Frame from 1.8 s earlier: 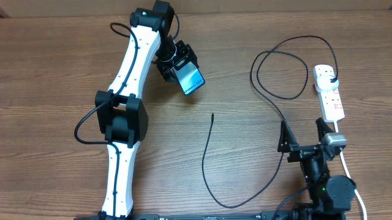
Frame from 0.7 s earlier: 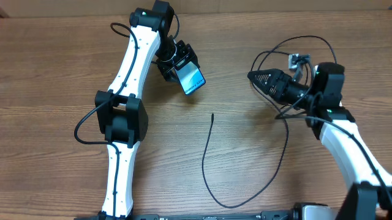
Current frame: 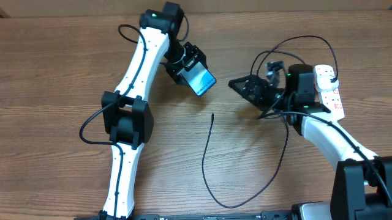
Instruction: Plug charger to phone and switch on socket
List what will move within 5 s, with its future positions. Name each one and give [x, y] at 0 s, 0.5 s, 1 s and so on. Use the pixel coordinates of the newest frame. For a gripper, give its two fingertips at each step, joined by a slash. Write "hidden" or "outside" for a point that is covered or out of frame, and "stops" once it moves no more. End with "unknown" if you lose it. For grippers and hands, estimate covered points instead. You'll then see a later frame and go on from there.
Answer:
blue Galaxy smartphone: [197, 78] [209, 83] [220, 89] [226, 91] [228, 92] [230, 93] [230, 94] [230, 94] [229, 99] stops
robot's left gripper: [192, 83]/[207, 68] [202, 89]/[215, 73] [218, 96]/[230, 79] [221, 97]/[233, 80] [226, 100]/[238, 83] [227, 100]/[238, 83] [227, 100]/[239, 83] [227, 100]/[238, 83] [230, 96]/[238, 84] [233, 90]/[233, 90] [231, 89]/[231, 89]
robot's right gripper: [229, 85]/[243, 94] [225, 87]/[240, 95] [227, 87]/[243, 96] [230, 89]/[241, 95] [227, 92]/[236, 95] [231, 91]/[235, 94] [232, 91]/[236, 93] [233, 91]/[236, 93] stops

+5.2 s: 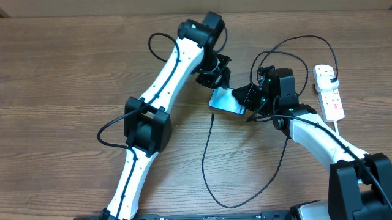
blue Galaxy smartphone: [228, 101] [227, 100] [234, 93] [232, 80] [233, 73] [233, 71] stops
robot's left gripper: [226, 87]/[227, 85] [204, 90]/[221, 66] [200, 84]/[218, 61] [202, 76]/[221, 53] [208, 72]/[225, 48] [215, 72]/[232, 48] [218, 71]/[233, 49] [222, 66]/[230, 52] [225, 64]/[228, 58] [227, 61]/[228, 58] [226, 60]/[226, 60]
robot's right gripper: [235, 93]/[235, 93] [235, 93]/[236, 93] [244, 89]/[244, 89] [244, 78]/[244, 78] [243, 72]/[243, 72] [242, 71]/[242, 71] [241, 72]/[241, 72] [240, 72]/[240, 72] [241, 71]/[241, 71] [241, 70]/[241, 72] [242, 61]/[235, 82]

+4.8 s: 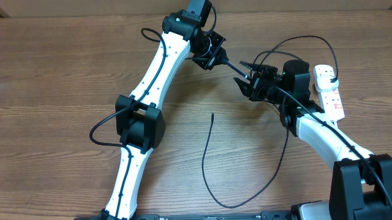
blue Galaxy smartphone: [234, 68] [234, 70] [185, 61] [176, 63] [167, 62] [161, 58] stops
robot's left gripper: [226, 60]/[226, 60] [224, 59]/[224, 59] [185, 47]/[185, 46] [179, 51]/[180, 50] [171, 45]/[171, 44] [169, 39]/[169, 39] stops
robot's right gripper: [241, 64]/[236, 79] [244, 57]/[233, 86] [241, 66]/[239, 93] [230, 79]/[241, 96] [217, 84]/[241, 94] [206, 111]/[231, 116] [207, 119]/[227, 123] [210, 123]/[228, 126] [210, 122]/[225, 124] [216, 123]/[220, 124] [218, 123]/[219, 124]

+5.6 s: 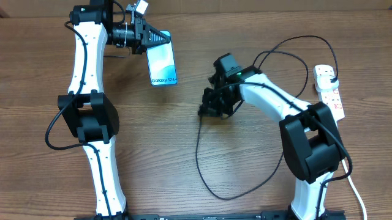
blue Galaxy smartphone: [161, 58] [158, 48] [157, 39] [156, 28] [161, 13] [172, 8] [176, 10] [175, 11] [175, 14] stops
black charger cable plug: [201, 109] [183, 96] [172, 80] [177, 61] [186, 43] [187, 38] [186, 40] [186, 41] [186, 42] [182, 46] [181, 47]
robot's left gripper: [169, 39]/[169, 39] [166, 25]/[166, 25] [162, 19]/[162, 18] [160, 2]/[160, 2] outside outside outside outside outside stops
robot's right gripper: [200, 114]/[200, 114] [180, 101]/[180, 101] [174, 87]/[174, 87] [175, 71]/[175, 71] [190, 43]/[190, 43] [186, 47]/[186, 47] [186, 48]/[186, 48] [186, 49]/[186, 49] [186, 50]/[186, 50] [181, 56]/[181, 56] [181, 55]/[181, 55]

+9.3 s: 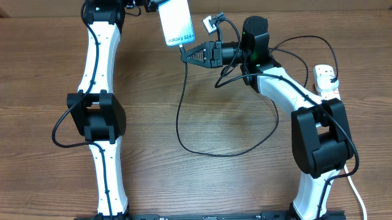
blue Galaxy smartphone: [175, 20] [175, 20] [176, 20] [178, 20] [181, 23] [167, 23] [174, 41] [188, 66] [195, 86] [197, 91] [200, 94]
black charger cable plug: [182, 49] [183, 49] [184, 48] [184, 49] [185, 53] [172, 53] [180, 71] [192, 93] [197, 110] [198, 116] [202, 118]
robot's left gripper: outside outside outside outside outside outside [183, 20]/[184, 20] [190, 49]/[190, 49] [199, 70]/[200, 70] [202, 77]/[202, 77] [205, 79]/[205, 79]
robot's right gripper: [183, 57]/[183, 57] [184, 56]/[184, 56] [184, 55]/[184, 55] [185, 55]/[185, 55] [185, 50]/[189, 51] [200, 48]/[205, 55] [232, 51]/[240, 65] [235, 51]/[244, 64] stops

